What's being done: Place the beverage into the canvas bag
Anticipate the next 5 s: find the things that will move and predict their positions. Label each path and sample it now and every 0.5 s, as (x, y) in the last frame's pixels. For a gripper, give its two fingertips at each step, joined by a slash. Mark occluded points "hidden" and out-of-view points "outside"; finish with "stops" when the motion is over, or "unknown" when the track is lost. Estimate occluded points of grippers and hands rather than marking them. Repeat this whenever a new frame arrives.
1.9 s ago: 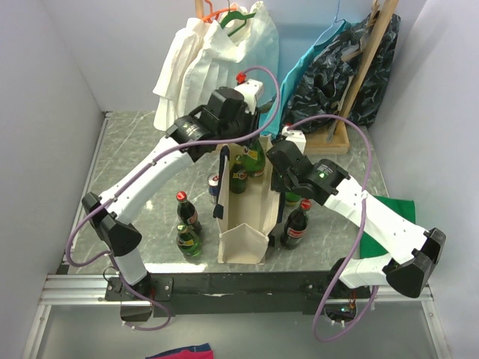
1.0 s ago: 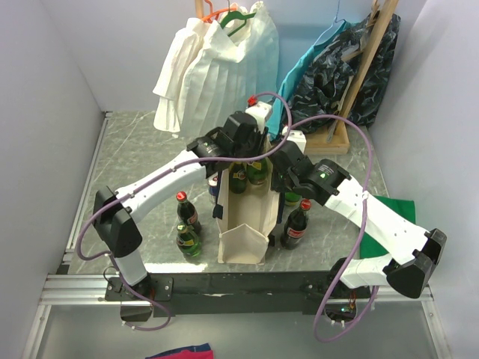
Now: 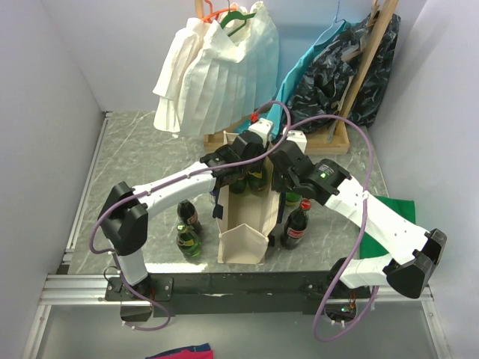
robot's left gripper: (255, 156)/(262, 159) (255, 159)/(262, 162) (255, 159)/(262, 162) (252, 155)/(265, 160) (251, 153)/(266, 158) (249, 149)/(265, 154) (248, 141)/(268, 148) (242, 124)/(267, 130) (180, 107)/(207, 106) (165, 118)/(193, 115) (161, 125)/(190, 122)
robot's right gripper: (276, 182)/(276, 182) (276, 183)/(276, 183) (277, 183)/(277, 183) (277, 183)/(277, 183) (276, 183)/(277, 183) (274, 182)/(277, 182) (273, 182)/(276, 182) (272, 182)/(275, 182) (271, 182)/(276, 182) (270, 181)/(275, 181) (267, 180)/(279, 181)

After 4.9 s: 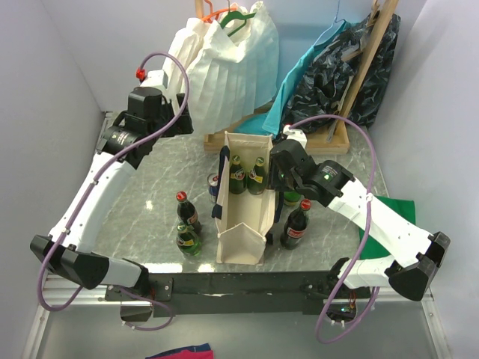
robot's left gripper: (162, 123)/(190, 121) (166, 135)/(194, 133) (169, 160)/(196, 159) (190, 173)/(216, 175) (193, 179)/(218, 181) (197, 177)/(221, 179) (200, 177)/(225, 180) (200, 176)/(225, 178) (201, 176)/(225, 179) (202, 177)/(224, 179) (205, 180)/(224, 182)
robot's right gripper: (267, 180)/(277, 181) (268, 178)/(283, 179) (269, 173)/(285, 174) (268, 174)/(284, 175) (267, 175)/(284, 176) (266, 174)/(282, 175) stops

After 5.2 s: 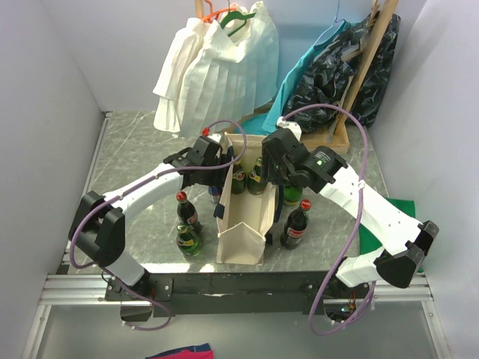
blue and silver can: (214, 188) (213, 187) (209, 178) (205, 178) (202, 169) (200, 154) (198, 138) (199, 125) (225, 136) (242, 156) (239, 175)
robot's left gripper: (208, 180)/(223, 182) (205, 180)/(219, 182) (201, 171)/(216, 173) (198, 169)/(213, 171) (195, 159)/(211, 161) (191, 151)/(207, 153) (188, 134)/(205, 137) (187, 114)/(205, 117) (214, 117)/(229, 123) (237, 139)/(251, 146) (232, 158)/(247, 164)

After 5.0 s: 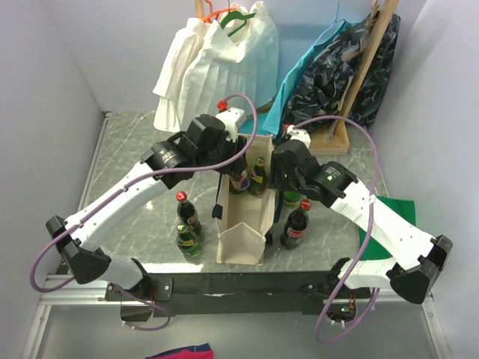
blue and silver can: (239, 177) (234, 174) (221, 168) (229, 173) (234, 179) (237, 185) (236, 189) stops
robot's left gripper: (232, 159)/(246, 165) (225, 158)/(241, 163) (213, 155)/(230, 159) (219, 159)/(235, 164) (227, 170)/(242, 175) (232, 175)/(246, 178) (229, 178)/(243, 180) (230, 181)/(244, 184) (230, 181)/(244, 184) (229, 181)/(245, 183) (225, 180)/(247, 183)
robot's right gripper: (269, 180)/(282, 180) (280, 188)/(280, 188) (285, 190)/(285, 190) (284, 189)/(284, 189) stops

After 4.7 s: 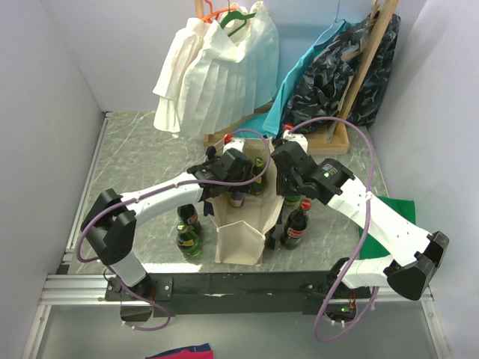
robot's left gripper: (225, 180)/(246, 184) (227, 172)/(250, 175) (226, 153)/(250, 156) (217, 146)/(244, 150) (199, 138)/(229, 139) (177, 138)/(206, 136) (177, 142)/(206, 141) stops
robot's right gripper: (281, 188)/(281, 188) (281, 187)/(281, 187) (279, 187)/(279, 187) (279, 187)/(279, 187) (280, 186)/(280, 186) (278, 175)/(287, 175) (277, 163)/(298, 164) (282, 138)/(304, 140) (285, 135)/(307, 137) (284, 125)/(306, 128) (279, 127)/(301, 130)

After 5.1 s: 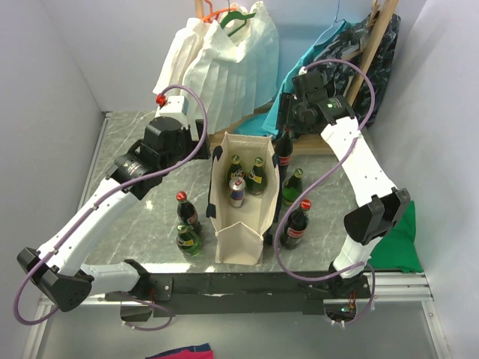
cola bottle: (283, 156) (283, 156) (283, 156) (283, 156) (284, 156) (285, 157) (287, 159) (290, 159) (293, 157) (296, 148) (296, 142)
robot's left gripper: (180, 142)/(209, 142) (182, 142)/(210, 143) (182, 142)/(211, 143) (183, 143)/(211, 143) (183, 143)/(211, 144) (184, 144)/(212, 146) (185, 145)/(213, 146) (186, 145)/(214, 147) (186, 145)/(214, 147) (187, 147)/(214, 149) (190, 151)/(216, 153)
robot's right gripper: (279, 127)/(301, 130) (279, 129)/(298, 131) (283, 130)/(293, 132) (283, 130)/(293, 131) (286, 131)/(294, 132) (286, 132)/(294, 132) (289, 136)/(297, 137) (292, 136)/(301, 137) (298, 131)/(307, 132) (304, 118)/(314, 119) (304, 115)/(313, 116)

